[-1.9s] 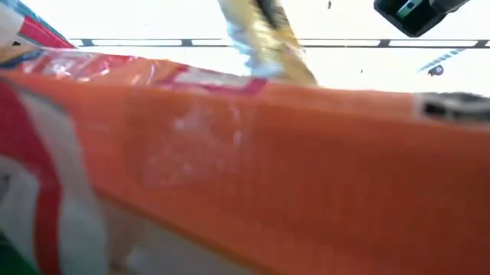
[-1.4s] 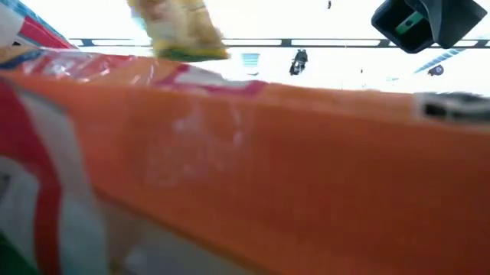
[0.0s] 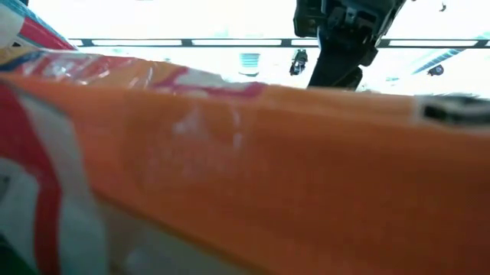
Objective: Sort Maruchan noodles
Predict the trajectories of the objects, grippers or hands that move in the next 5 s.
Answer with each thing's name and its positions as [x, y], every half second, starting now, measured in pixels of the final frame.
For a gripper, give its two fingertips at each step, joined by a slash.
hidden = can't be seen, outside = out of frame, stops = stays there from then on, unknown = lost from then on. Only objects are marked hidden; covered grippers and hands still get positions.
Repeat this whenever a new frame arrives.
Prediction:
robot's left gripper: outside outside outside [13, 71]/[5, 66] [79, 105]/[82, 105] [89, 139]/[89, 139] [159, 107]/[159, 107] [123, 131]/[123, 131] [177, 135]/[177, 135] [185, 92]/[185, 92] [167, 111]/[167, 111]
robot's right gripper: [307, 100]/[308, 107] [304, 102]/[305, 109] [303, 104]/[304, 111] [289, 103]/[297, 112] [206, 78]/[215, 94] [188, 102]/[195, 119] [191, 112]/[200, 128] [188, 104]/[197, 122] [196, 118]/[206, 134] [221, 119]/[232, 133] [221, 115]/[233, 128]

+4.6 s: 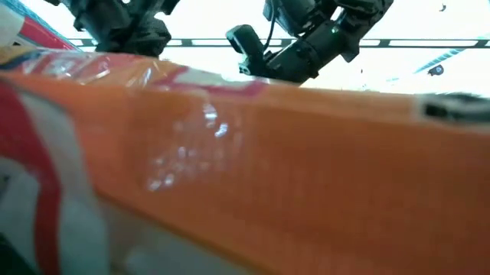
robot's left gripper: [166, 100]/[166, 100] [165, 116]/[165, 116] [164, 138]/[165, 138] [186, 159]/[186, 159] [185, 159]/[185, 159] [184, 160]/[184, 160] [186, 121]/[186, 121] [151, 92]/[151, 92] [148, 96]/[148, 96] [154, 104]/[154, 104] [158, 108]/[158, 108]
robot's right gripper: [221, 112]/[232, 125] [220, 115]/[233, 130] [216, 110]/[236, 134] [208, 128]/[228, 152] [197, 128]/[212, 149] [198, 130]/[208, 146] [205, 139]/[206, 141] [227, 122]/[227, 123] [254, 77]/[254, 77] [266, 102]/[266, 102] [262, 113]/[262, 113]

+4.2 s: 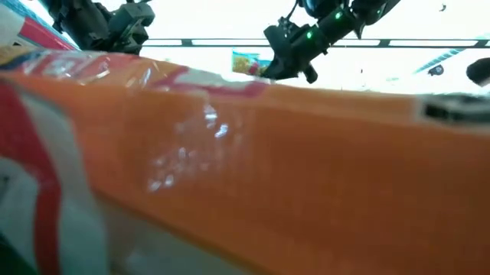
orange chicken noodle packet: [256, 180] [256, 180] [256, 180] [256, 180] [256, 180] [256, 180] [256, 180] [256, 180] [256, 180] [256, 180] [272, 172]
light blue ramen packet: [19, 95] [19, 95] [19, 95] [19, 95] [19, 95] [19, 95] [19, 95] [19, 95] [19, 95] [19, 95] [25, 114]
robot's left gripper: [149, 102]/[149, 102] [157, 106]/[157, 106] [158, 108]/[158, 108] [156, 109]/[156, 109] [155, 110]/[155, 110] [155, 110]/[155, 110] [152, 111]/[152, 111] [150, 84]/[150, 84] [140, 58]/[140, 58] outside outside
robot's right gripper: [263, 83]/[263, 83] [265, 105]/[265, 105] [263, 120]/[263, 120] [257, 130]/[257, 130] [256, 146]/[256, 145] [253, 139]/[253, 135] [252, 93]/[255, 93] [259, 71]/[264, 74] [243, 12]/[248, 24] [276, 5]/[275, 20] outside

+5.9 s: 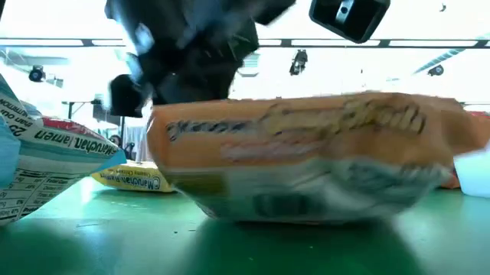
orange chicken noodle packet: [308, 156] [298, 159] [288, 163] [282, 164] [281, 163] [282, 162] [284, 161] [288, 160] [293, 159] [306, 155] [351, 112]
robot's left gripper: [228, 168]/[228, 168] [222, 72]/[222, 72] [212, 156]/[212, 156] [206, 198]/[206, 198] [209, 195]/[209, 195] [216, 194]/[216, 194] [225, 192]/[225, 192] [234, 188]/[235, 188] [237, 175]/[237, 175] [202, 123]/[202, 123] [193, 127]/[193, 127]
robot's right gripper: outside [368, 23]/[360, 37] [327, 46]/[326, 57] [314, 32]/[319, 68] [282, 62]/[297, 99] [262, 68]/[280, 106] [264, 93]/[284, 129] [272, 109]/[289, 139] [279, 125]/[280, 128] [296, 114]/[296, 114] [319, 81]/[319, 81]

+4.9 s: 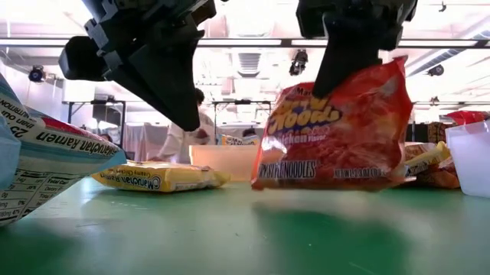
orange chicken noodle packet: [335, 131] [417, 37] hidden hidden hidden hidden hidden hidden hidden hidden hidden
yellow ramen packet: [397, 163] [397, 163] [397, 163] [397, 163] [397, 163] [397, 163] [397, 163] [397, 163] [383, 166] [360, 171] [333, 171]
red noodle packet: [473, 131] [473, 131] [473, 131] [473, 131] [473, 131] [473, 131] [473, 131] [473, 131] [473, 131] [473, 131] [461, 132]
robot's left gripper: [193, 127]/[193, 127] [185, 131]/[186, 131] [168, 134]/[168, 134] [148, 135]/[148, 135] [189, 137]/[189, 137] [268, 114]/[269, 114] [267, 112]/[267, 112] [267, 113]/[267, 113] [264, 116]/[264, 116] [257, 123]/[257, 123] [256, 125]/[256, 125]
robot's right gripper: [318, 93]/[318, 93] outside outside outside outside [429, 110]/[421, 110] [404, 146]/[397, 145] [416, 141]/[407, 141] [381, 158]/[376, 158] [380, 138]/[375, 139] [379, 182]/[372, 180]

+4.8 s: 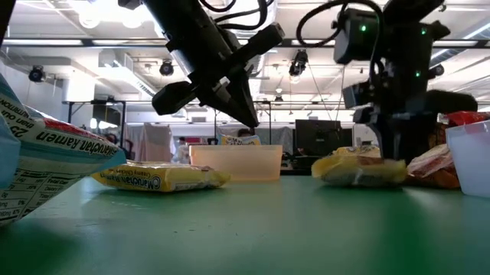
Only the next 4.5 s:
yellow ramen packet: [358, 171] [295, 170] [282, 170] [280, 169] [277, 167] [273, 168] [272, 168] [273, 168] [273, 164] [273, 161]
translucent white plastic tub: [475, 158] [456, 159] [450, 159] stops
red noodle packet: [473, 131] [444, 134] [438, 134] stops
robot's left gripper: [255, 125]/[256, 125] [256, 126]/[256, 126] [259, 142]/[259, 142] [258, 181]/[258, 181] [240, 201]/[240, 201] [235, 209]/[235, 209] [233, 211]/[233, 211] [232, 213]/[232, 213] [232, 212]/[232, 212] [237, 183]/[237, 183]
robot's right gripper: [399, 171]/[390, 169] [304, 168]/[304, 169] [316, 127]/[314, 129] [310, 113]/[312, 113] [305, 125]/[308, 132] [285, 135]/[292, 148] [279, 129]/[285, 140] [281, 150]/[287, 165] [279, 149]/[282, 166] [281, 154]/[282, 163]

